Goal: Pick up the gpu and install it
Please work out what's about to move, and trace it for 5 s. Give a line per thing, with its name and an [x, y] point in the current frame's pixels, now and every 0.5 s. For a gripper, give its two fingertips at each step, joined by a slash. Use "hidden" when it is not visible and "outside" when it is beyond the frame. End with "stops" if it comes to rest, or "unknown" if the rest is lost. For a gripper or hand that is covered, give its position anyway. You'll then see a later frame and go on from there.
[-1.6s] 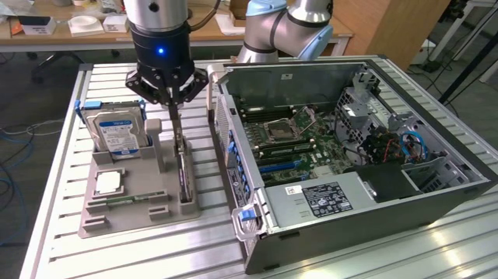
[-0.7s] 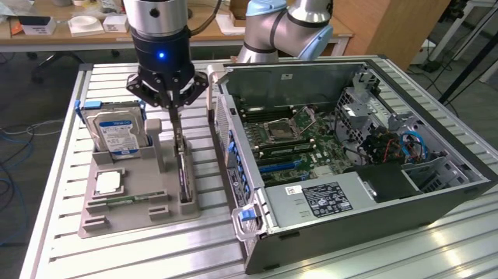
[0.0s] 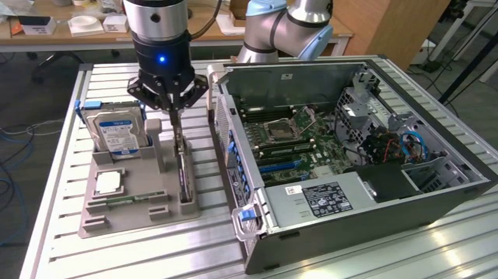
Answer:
gripper: [175, 123]/[175, 123] [175, 124]/[175, 124] [176, 126]/[175, 126] [176, 128]/[175, 128] [176, 129]/[176, 129] [176, 131]/[176, 131] [176, 132]/[176, 132] [176, 133]/[176, 133] [177, 134]/[176, 134] [177, 136]/[177, 136] [177, 140]/[177, 140]

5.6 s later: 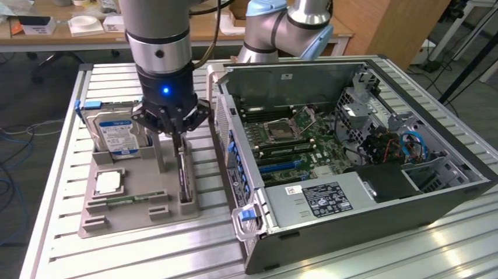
gripper: [178, 144]/[178, 144] [182, 149]/[175, 149] [186, 150]/[171, 151] [187, 151]/[170, 152] [188, 152]/[170, 154] [188, 155]/[170, 156] [188, 156]/[171, 158] [188, 157]/[171, 159] [188, 159]/[171, 161] [188, 162]/[171, 164] [188, 165]/[172, 167]

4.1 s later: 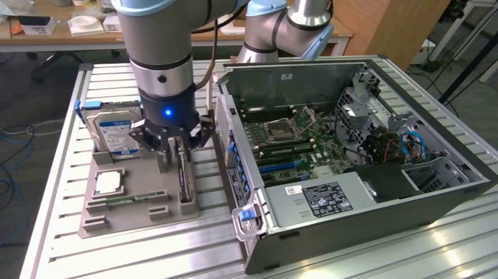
gripper: [188, 159]/[171, 161] [188, 162]/[171, 164] [188, 166]/[172, 167] [189, 168]/[173, 170] [190, 169]/[174, 171] [190, 170]/[174, 172] [189, 170]/[175, 172] [190, 170]/[178, 172] stops

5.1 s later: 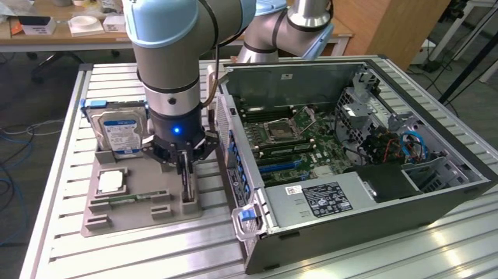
graphics card: [187, 169] [187, 169] [187, 169] [187, 169] [187, 169] [187, 167] [186, 162] [185, 157] [184, 151] [183, 141] [182, 133]
gripper: [191, 170]/[180, 172] [190, 171]/[181, 172] [190, 171]/[181, 172] [190, 171]/[181, 172] [190, 171]/[181, 172] [189, 169]/[181, 170] [189, 165]/[180, 166] [189, 159]/[179, 160] [188, 152]/[179, 152] [187, 143]/[177, 144] [186, 135]/[176, 135]

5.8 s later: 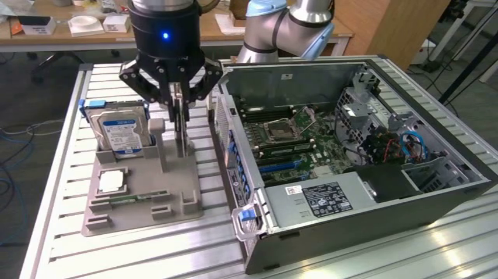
graphics card: [181, 116] [180, 111] [179, 105] [178, 97] [180, 91] [195, 90] [210, 89] [225, 88] [241, 87] [255, 86] [269, 85]
gripper: [185, 120]/[174, 121] [185, 116]/[174, 117] [184, 106]/[173, 106] [183, 94]/[171, 95] [184, 93]/[172, 93] [199, 91]/[187, 92] [214, 90]/[203, 91] [229, 89]/[218, 90] [243, 88]/[233, 88] [257, 87]/[247, 87] [270, 86]/[260, 87]

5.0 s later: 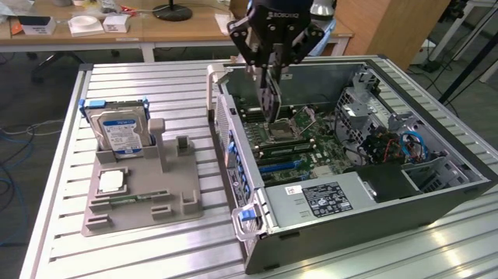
graphics card: [269, 85] [284, 84] [298, 83] [310, 82] [321, 82] stops
gripper: [270, 86]/[260, 87] [283, 85]/[274, 86] [298, 84]/[289, 85] [311, 83]/[302, 84] [323, 82]/[314, 83] [329, 82]/[320, 82] stops

